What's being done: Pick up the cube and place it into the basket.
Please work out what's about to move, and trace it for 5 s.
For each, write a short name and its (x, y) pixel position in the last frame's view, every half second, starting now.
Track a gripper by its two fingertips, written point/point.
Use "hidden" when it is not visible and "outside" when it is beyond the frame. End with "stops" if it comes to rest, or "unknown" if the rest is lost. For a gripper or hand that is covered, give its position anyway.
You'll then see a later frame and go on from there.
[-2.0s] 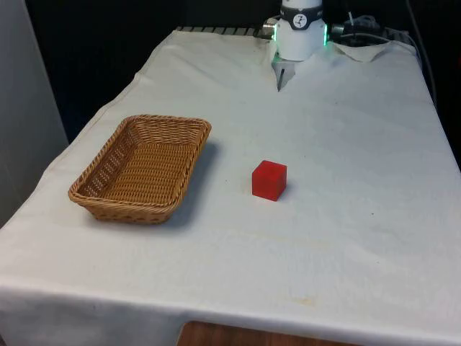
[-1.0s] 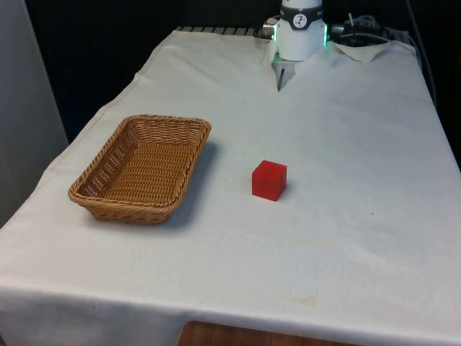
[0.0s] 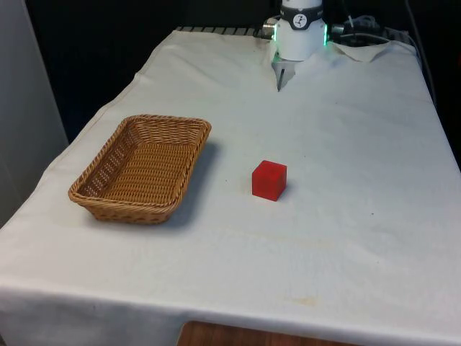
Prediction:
black two-finger gripper: (272, 7)/(331, 14) (270, 23)/(329, 32) (268, 36)/(326, 47) (266, 53)/(324, 64) (265, 74)/(321, 86) (263, 90)/(318, 103) (261, 101)/(315, 114) (259, 108)/(314, 121) (257, 118)/(311, 131) (255, 126)/(309, 139) (249, 133)/(301, 146)

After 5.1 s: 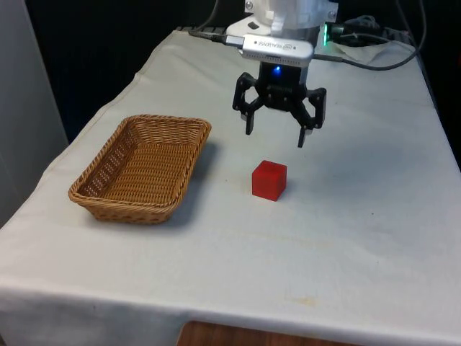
black two-finger gripper: (248, 134)/(300, 147) (250, 143)/(301, 156) (252, 155)/(303, 167) (252, 162)/(302, 174) (252, 170)/(301, 182) (252, 177)/(300, 190) (251, 180)/(300, 192) (251, 180)/(299, 192) (251, 180)/(299, 192) (251, 181)/(299, 193) (256, 185)/(294, 194)

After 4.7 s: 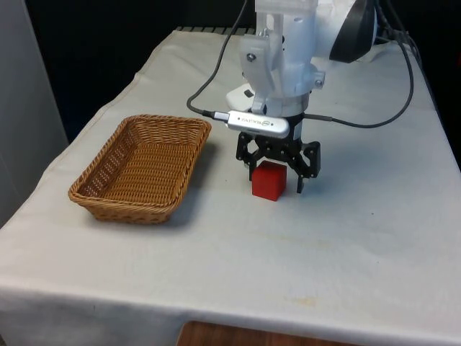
red cube: (269, 180) (273, 182) (274, 174) (274, 162) (274, 148) (271, 140) (262, 137) (243, 129) (223, 121) (206, 115) (190, 113)
black two-finger gripper: (251, 181)/(299, 193) (259, 187)/(291, 195) (260, 181)/(289, 187) (260, 169)/(289, 176) (260, 155)/(290, 161) (257, 148)/(288, 154) (249, 145)/(279, 151) (230, 137)/(260, 143) (211, 129)/(241, 135) (194, 123)/(224, 129) (180, 120)/(209, 127)

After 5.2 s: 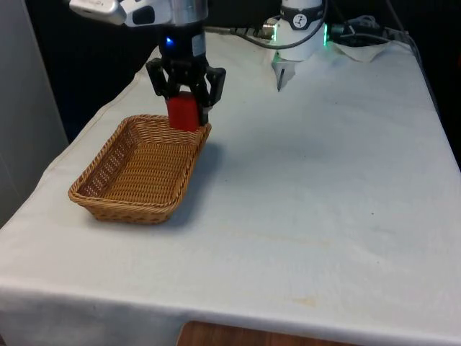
red cube: (184, 112) (166, 112) (150, 114) (144, 123) (138, 131) (138, 132) (139, 135) (141, 141) (143, 148) (145, 157) (147, 164)
black two-finger gripper: (174, 118)/(202, 125) (157, 118)/(184, 126) (143, 120)/(168, 128) (137, 128)/(161, 137) (132, 136)/(155, 146) (132, 136)/(155, 146) (133, 140)/(156, 150) (135, 146)/(158, 155) (137, 153)/(160, 162) (139, 161)/(162, 170) (141, 167)/(164, 176)

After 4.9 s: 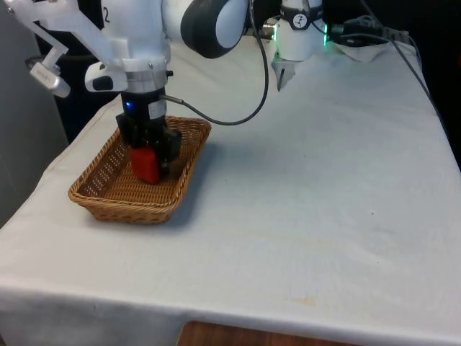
black two-finger gripper: (141, 167)/(164, 176) (143, 169)/(164, 179) (143, 170)/(165, 179) (143, 170)/(165, 179) (143, 170)/(165, 180) (143, 170)/(165, 180) (141, 167)/(167, 180) (138, 163)/(172, 178) (132, 143)/(168, 158) (130, 134)/(167, 149) (128, 126)/(165, 140)

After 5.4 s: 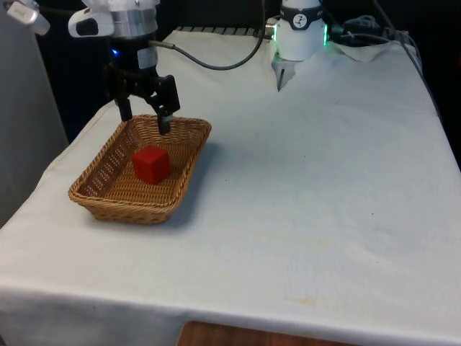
black two-finger gripper: (127, 120)/(164, 133) (136, 118)/(176, 130) (145, 117)/(187, 128) (155, 119)/(199, 129) (167, 119)/(213, 127) (179, 119)/(227, 125) (193, 119)/(243, 123) (207, 118)/(260, 120) (224, 117)/(277, 117) (232, 116)/(286, 115) (236, 116)/(290, 115)

